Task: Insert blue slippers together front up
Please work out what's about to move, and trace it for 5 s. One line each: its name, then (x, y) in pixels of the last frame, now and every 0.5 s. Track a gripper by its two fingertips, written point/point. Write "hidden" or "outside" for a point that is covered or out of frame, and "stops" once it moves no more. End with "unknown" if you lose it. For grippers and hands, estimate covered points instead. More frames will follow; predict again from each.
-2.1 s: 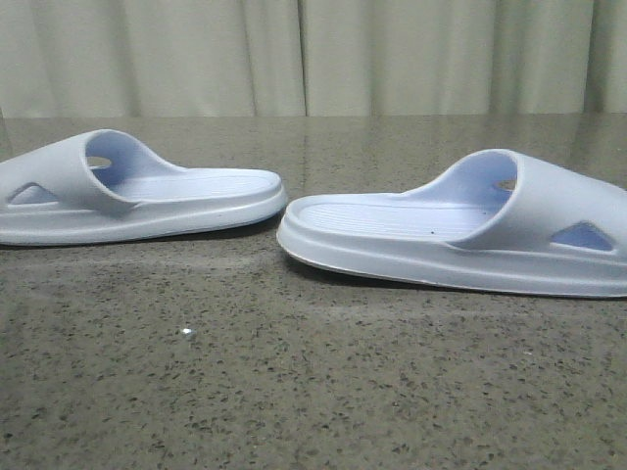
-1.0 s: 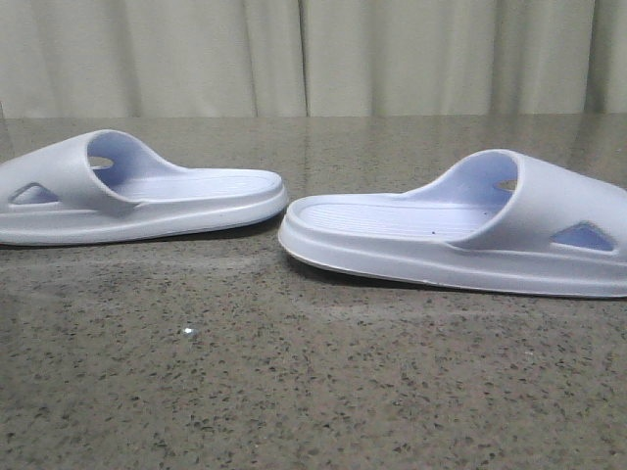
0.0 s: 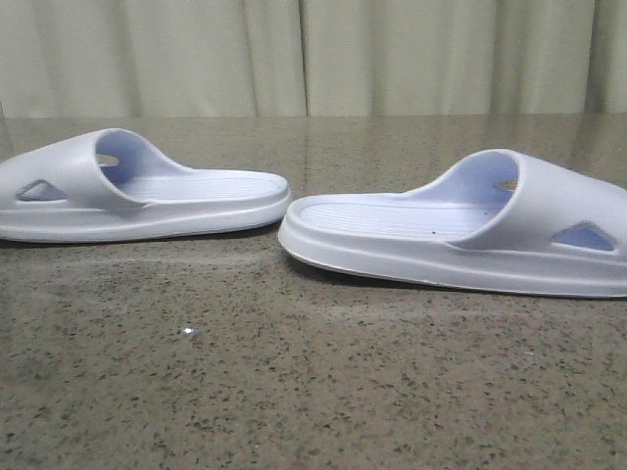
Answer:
pale blue slipper: (133, 194) (131, 142) (130, 91) (141, 62) (157, 39) (160, 36) (160, 36) (160, 36) (161, 35) (168, 28) (174, 26)

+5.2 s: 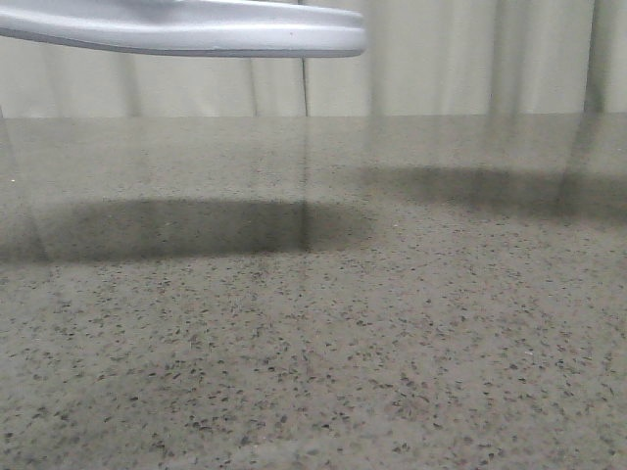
pale blue slipper: (176, 25) (215, 19) (255, 13) (299, 18) (323, 26) (316, 31) (308, 35) (294, 41) (270, 50) (209, 153) (196, 191)
pale blue slipper: hidden hidden hidden hidden hidden hidden hidden (479, 2) (405, 6) (377, 105) (370, 147)
left gripper: outside outside outside outside outside outside outside outside outside (57, 108)/(34, 149) (58, 106)/(29, 170)

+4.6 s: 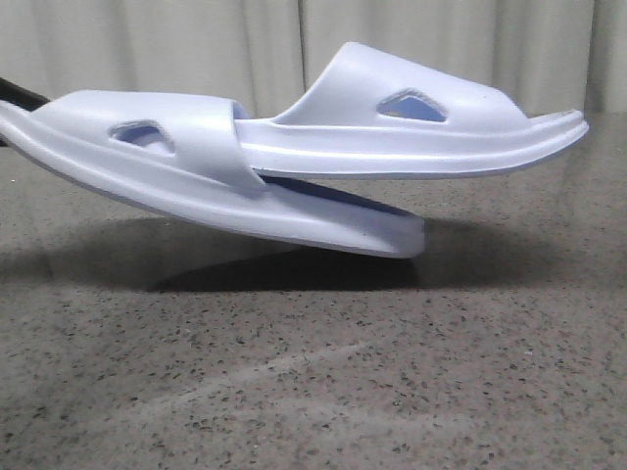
pale blue slipper: (196, 174) (196, 195) (197, 212) (199, 221) (201, 231) stops
pale blue slipper: (372, 125) (369, 152) (364, 169) (356, 170) (348, 170) stops
left gripper: (57, 108)/(34, 149) (59, 105)/(28, 175) (60, 104)/(25, 191) outside outside outside outside outside outside outside outside

